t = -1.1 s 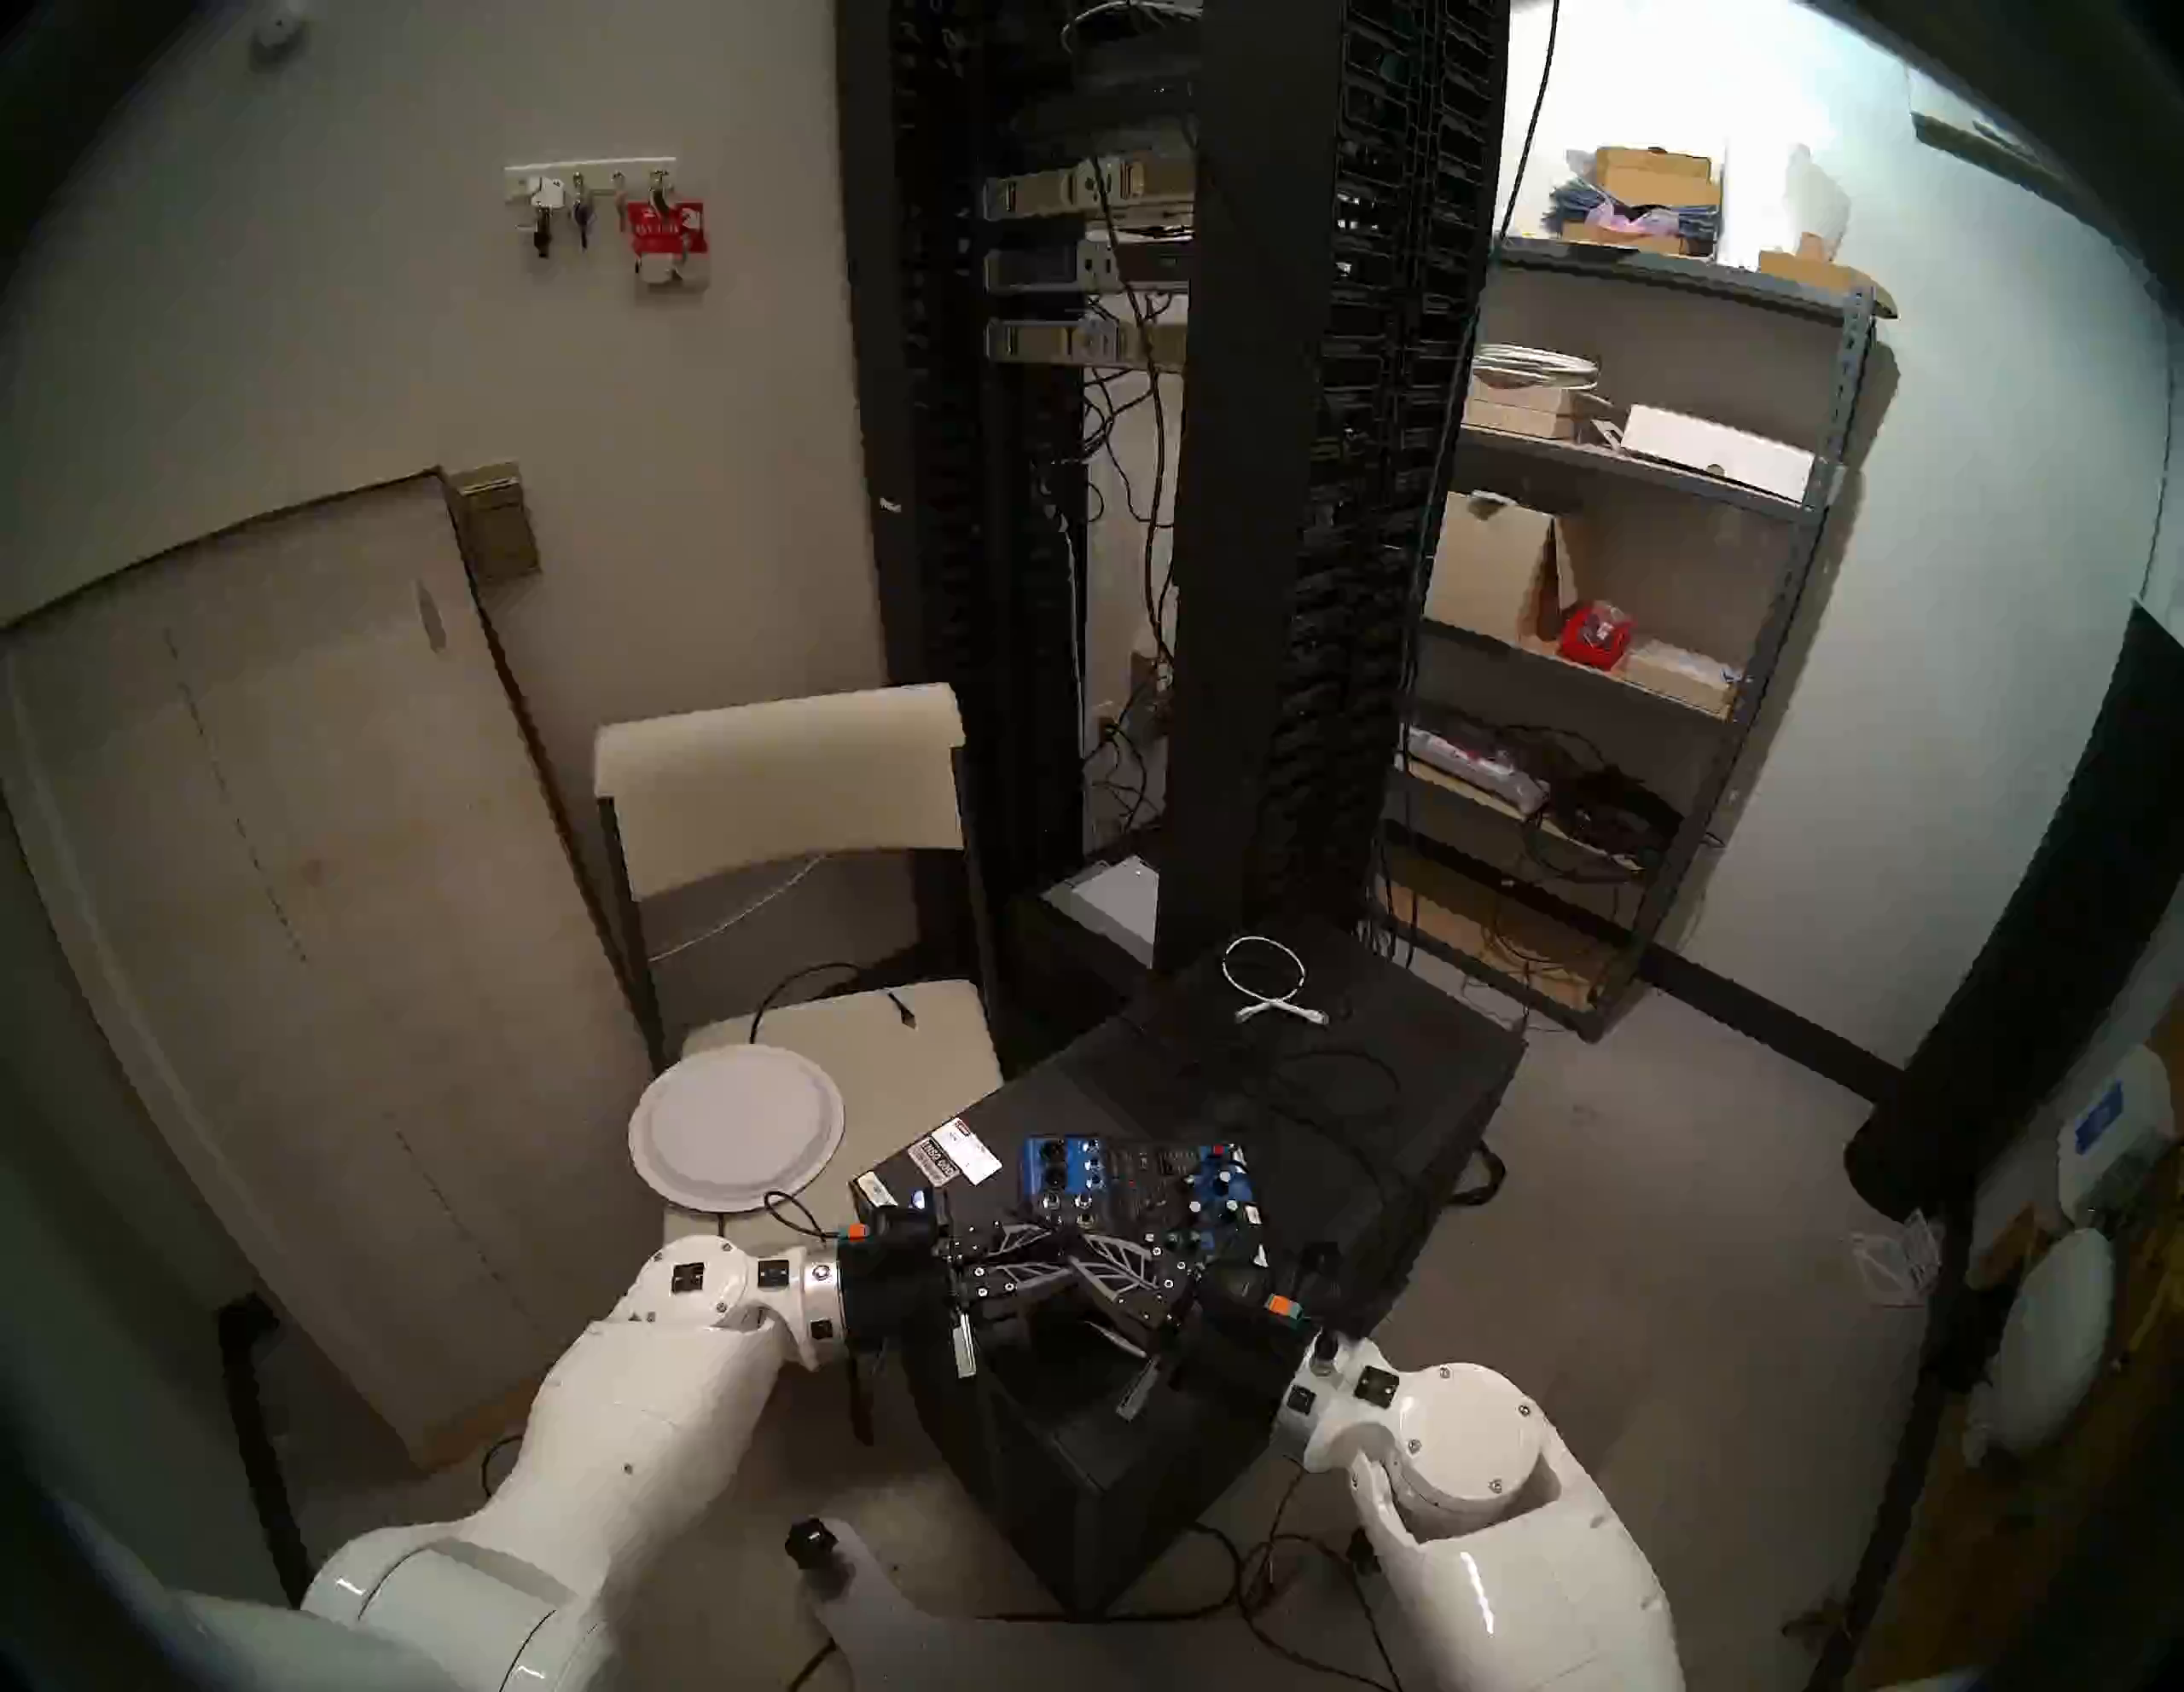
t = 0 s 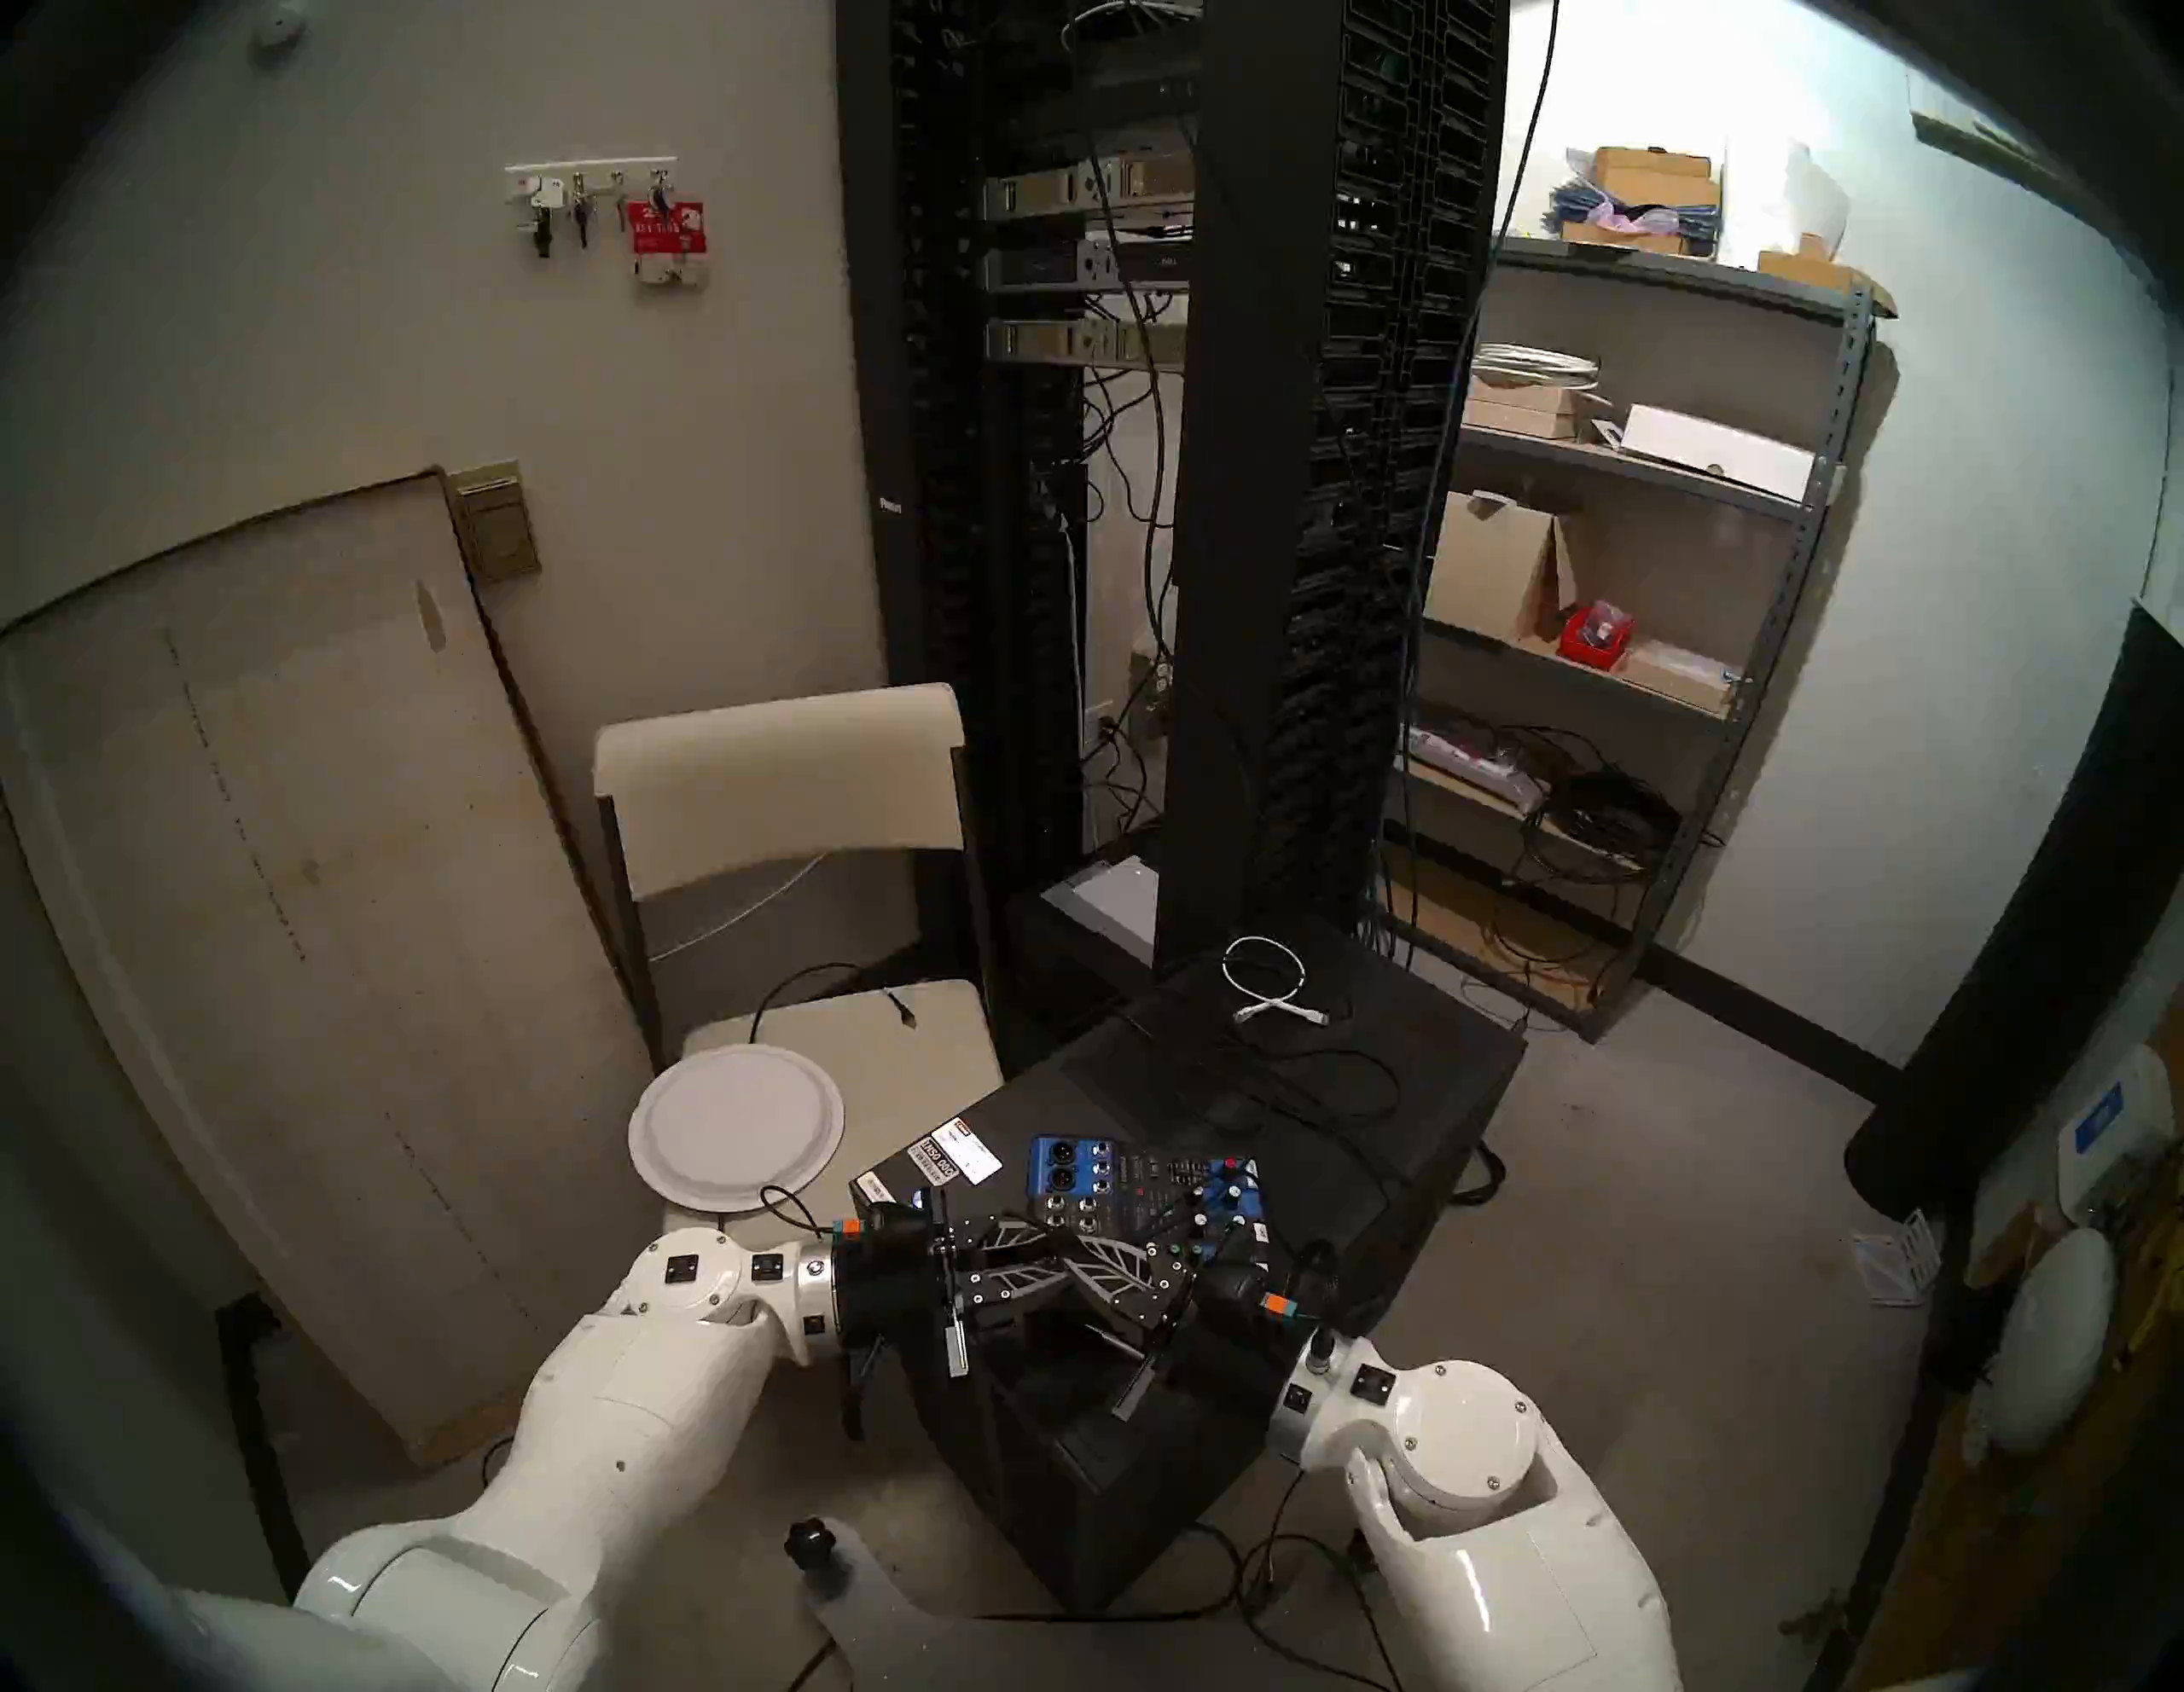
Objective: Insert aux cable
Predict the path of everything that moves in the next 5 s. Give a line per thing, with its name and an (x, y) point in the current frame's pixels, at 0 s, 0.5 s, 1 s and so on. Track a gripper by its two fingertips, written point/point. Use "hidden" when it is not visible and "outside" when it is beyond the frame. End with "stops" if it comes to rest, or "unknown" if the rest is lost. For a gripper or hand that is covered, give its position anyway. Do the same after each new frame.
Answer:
robot's left gripper: (1077, 1235)/(1084, 1260) (1074, 1228)/(1082, 1258) (1077, 1218)/(1090, 1264) (1067, 1234)/(1082, 1285) (1047, 1236)/(1065, 1292) (1015, 1241)/(1035, 1304) (952, 1220)/(976, 1282) (912, 1134)/(941, 1191) (916, 1093)/(948, 1145) (915, 1063)/(952, 1122) (902, 1042)/(944, 1107)
robot's right gripper: (1060, 1242)/(1058, 1246) (1060, 1241)/(1057, 1244) (1059, 1242)/(1057, 1245) (1059, 1242)/(1056, 1245) (1059, 1236)/(1057, 1239) (1060, 1234)/(1057, 1237) (1060, 1232)/(1057, 1235) (1059, 1229)/(1057, 1232) (1066, 1220)/(1052, 1238) (1081, 1215)/(1042, 1265) (1143, 1178)/(1080, 1251)

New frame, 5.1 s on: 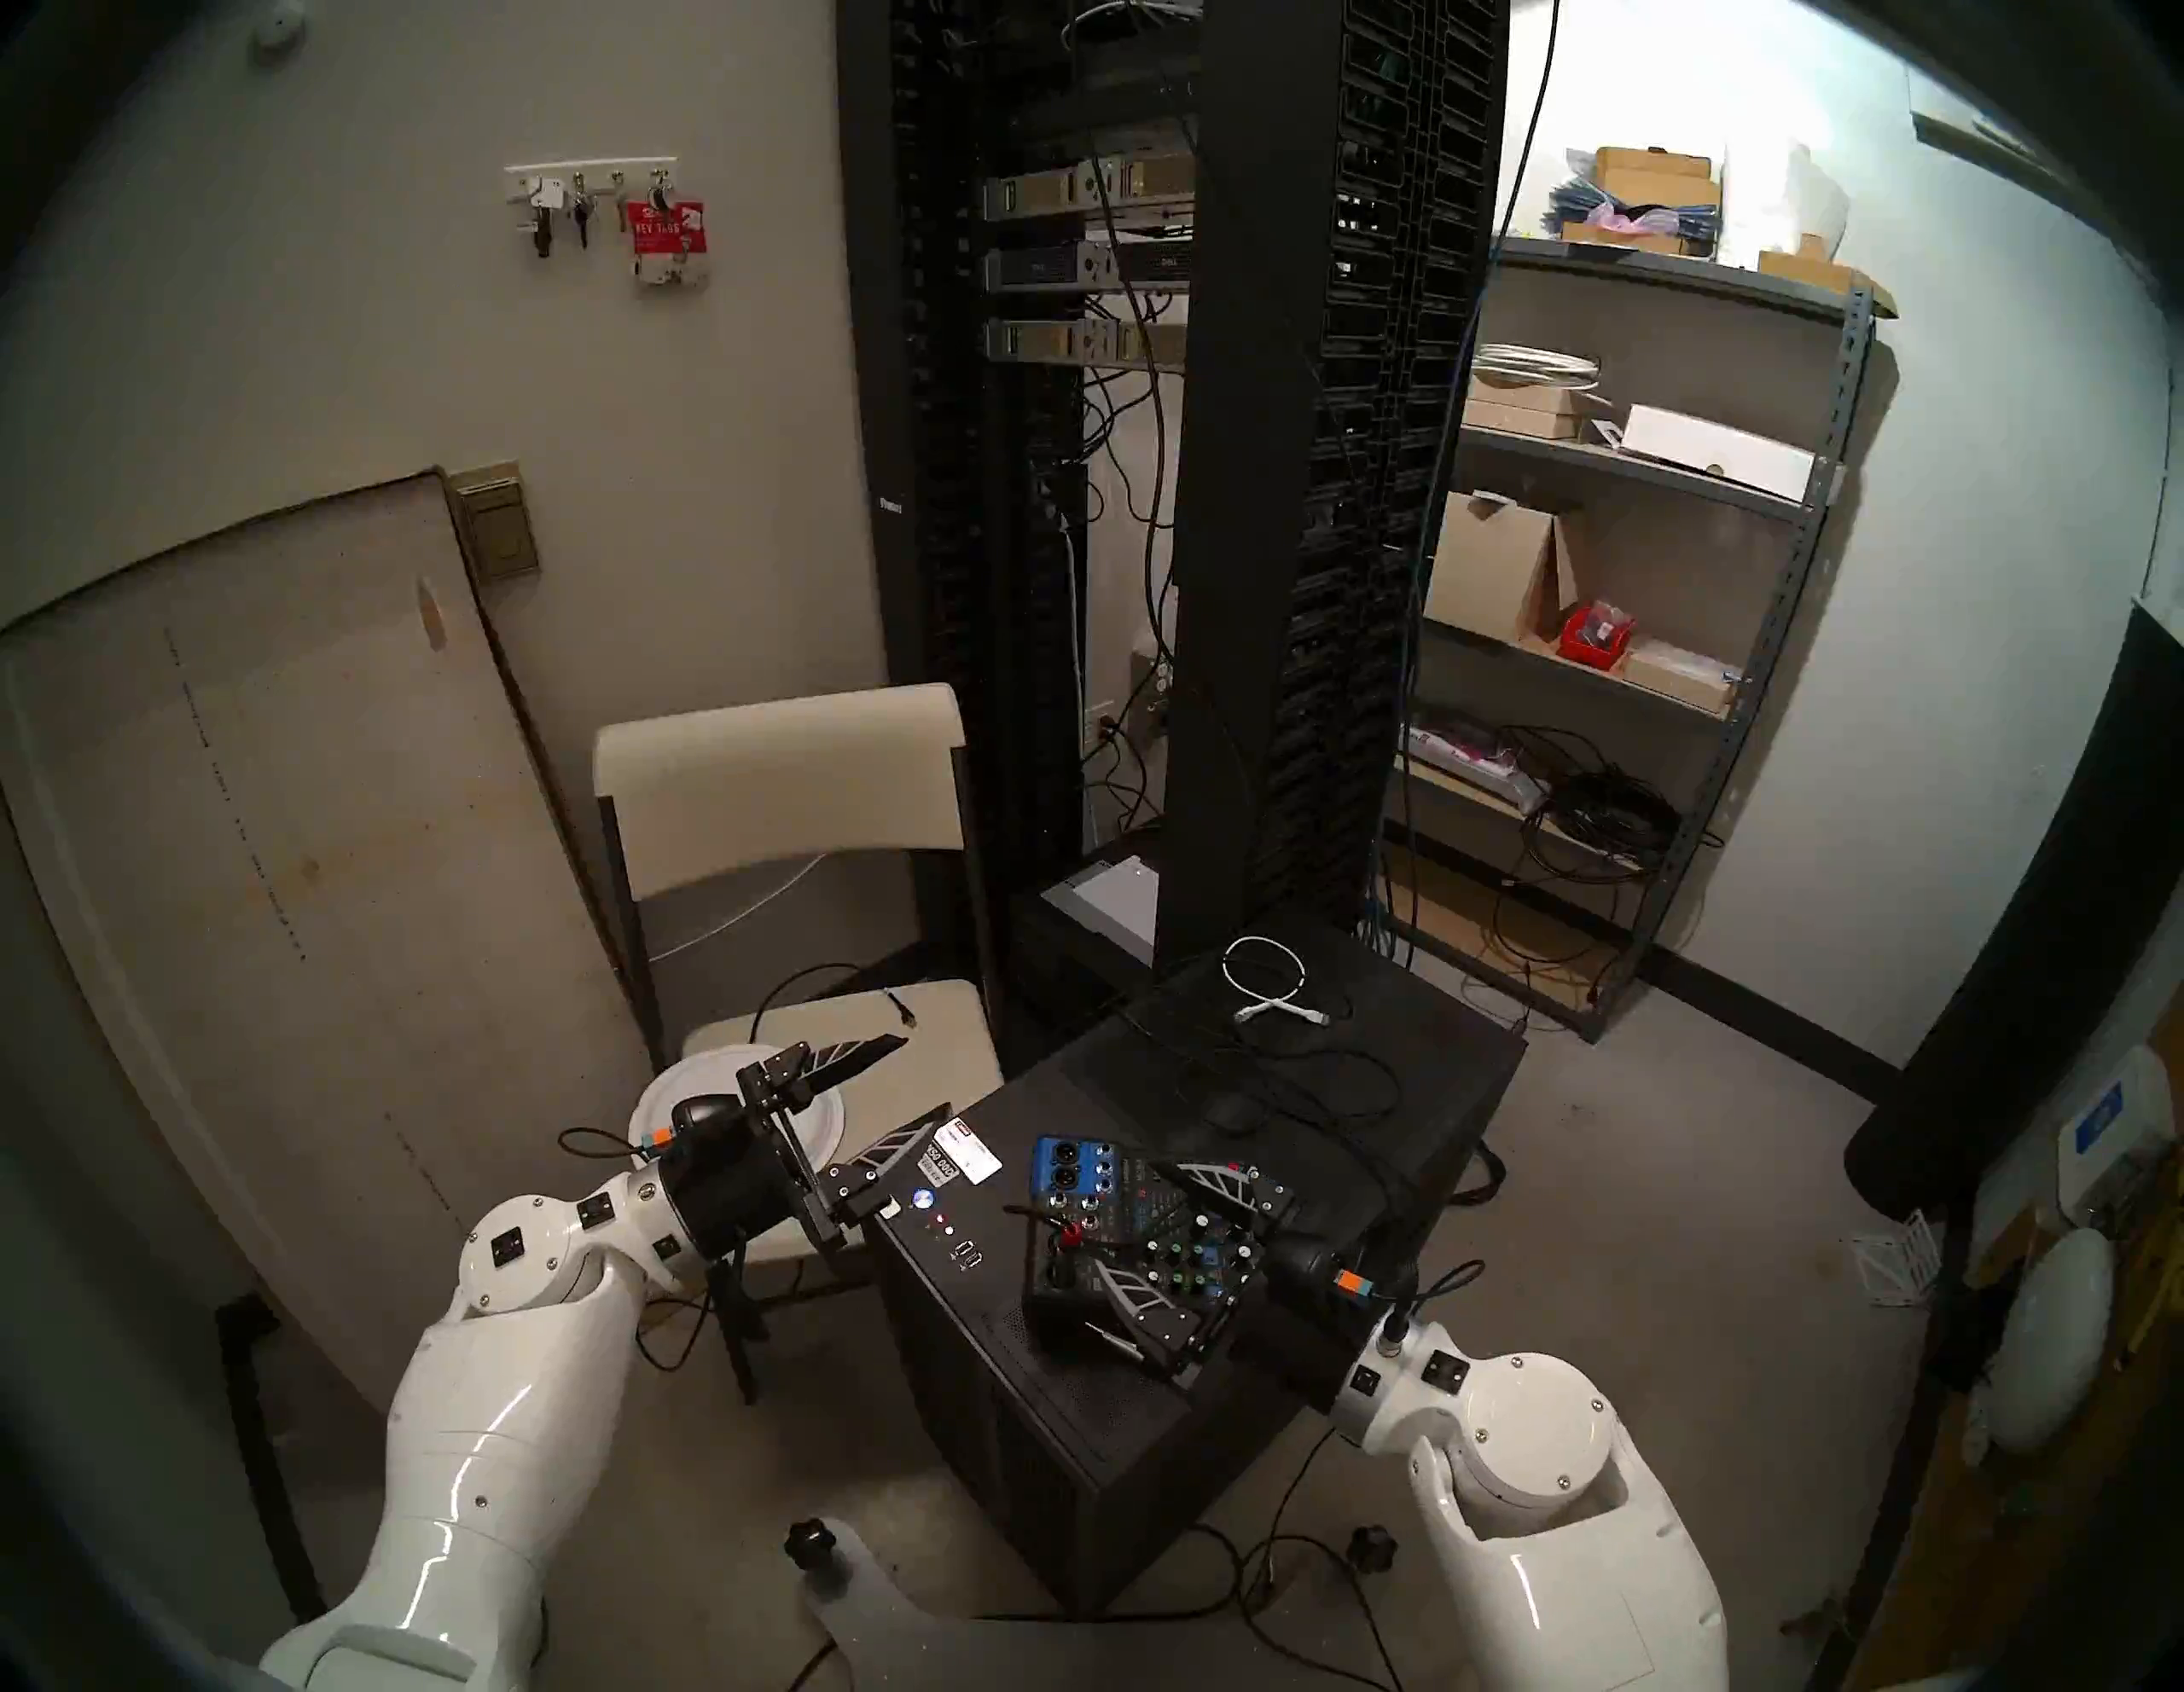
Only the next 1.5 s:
robot's left gripper: (899, 1038)/(942, 1103) (894, 986)/(943, 1049) (888, 943)/(952, 1001) (886, 934)/(951, 989)
robot's right gripper: (1157, 1167)/(1093, 1239) (1249, 1089)/(1174, 1146) (1293, 1049)/(1210, 1096) (1280, 1049)/(1198, 1097)

